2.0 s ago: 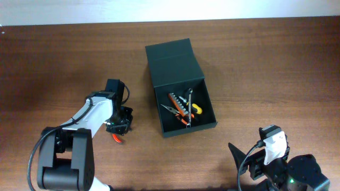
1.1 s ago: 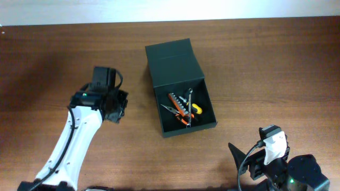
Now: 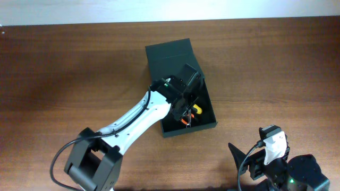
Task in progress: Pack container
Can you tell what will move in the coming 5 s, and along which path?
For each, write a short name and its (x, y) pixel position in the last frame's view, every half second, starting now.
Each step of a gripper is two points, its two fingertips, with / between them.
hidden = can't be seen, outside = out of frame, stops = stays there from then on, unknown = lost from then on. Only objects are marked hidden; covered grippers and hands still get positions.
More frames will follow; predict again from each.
robot's left gripper: (187, 106)/(188, 105) (185, 113)/(187, 111) (177, 120)/(193, 102) (159, 109)/(183, 93) (138, 112)/(168, 102) (133, 119)/(163, 110) (120, 104)/(143, 87) (126, 75)/(127, 74) (137, 82)/(137, 82) (147, 88)/(147, 88) (150, 85)/(150, 85)
robot's right gripper: (230, 144)/(258, 130) (230, 144)/(258, 130) (230, 144)/(258, 130) (230, 144)/(258, 130) (230, 144)/(258, 130) (229, 140)/(258, 125) (225, 93)/(259, 83) (233, 40)/(236, 40) (229, 56)/(229, 56) (216, 69)/(216, 69) (205, 75)/(205, 75)

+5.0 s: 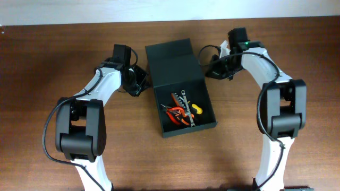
red-handled cutters: (173, 114) (173, 114) (173, 113) (171, 108) (169, 105) (169, 105) (168, 105) hidden hidden hidden hidden
dark green box with hinged lid: (181, 88) (181, 88) (181, 87) (181, 76) (181, 69) (180, 77) (180, 88) (180, 96) (180, 101) stops
orange needle-nose pliers: (179, 115) (179, 115) (178, 114) (177, 111) (175, 108) (175, 108) (175, 108) hidden hidden hidden hidden
silver wrench: (188, 108) (188, 108) (188, 108) (185, 105) (184, 102) (183, 103) (183, 103) hidden hidden hidden hidden
orange socket rail: (180, 105) (180, 105) (180, 103) (179, 100) (177, 97) (177, 97) (177, 98) hidden hidden hidden hidden
robot's left gripper: (150, 85)/(150, 85) (151, 78)/(151, 78) (154, 79)/(154, 79) (154, 66)/(154, 66) (156, 59)/(156, 59) (158, 66)/(158, 66) (151, 70)/(151, 70) (144, 71)/(144, 71) (136, 73)/(148, 68) (129, 81)/(152, 74) (102, 87)/(133, 85)
robot's right gripper: (205, 75)/(205, 75) (200, 70)/(200, 70) (199, 70)/(199, 70) (200, 69)/(200, 69) (202, 59)/(202, 59) (203, 56)/(203, 56) (201, 72)/(201, 72) (208, 78)/(208, 78) (207, 75)/(221, 72) (206, 85)/(228, 78) (227, 113)/(252, 92)

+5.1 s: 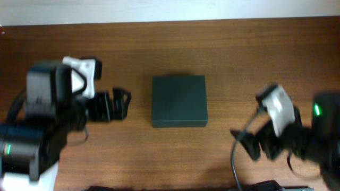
robot's left gripper: (97, 99)/(129, 98) (94, 152)/(125, 153) (92, 159)/(123, 162) (73, 152)/(106, 147) (80, 145)/(108, 136) (88, 149)/(114, 141) (91, 145)/(118, 143) stops
robot's right gripper: (233, 131)/(258, 108) (239, 175)/(264, 149) (239, 176)/(264, 150) (239, 175)/(264, 150) (238, 175)/(264, 150) (239, 175)/(264, 150) (239, 175)/(264, 150) (239, 175)/(264, 150) (239, 168)/(266, 143) (233, 144)/(259, 130) (232, 143)/(257, 134)

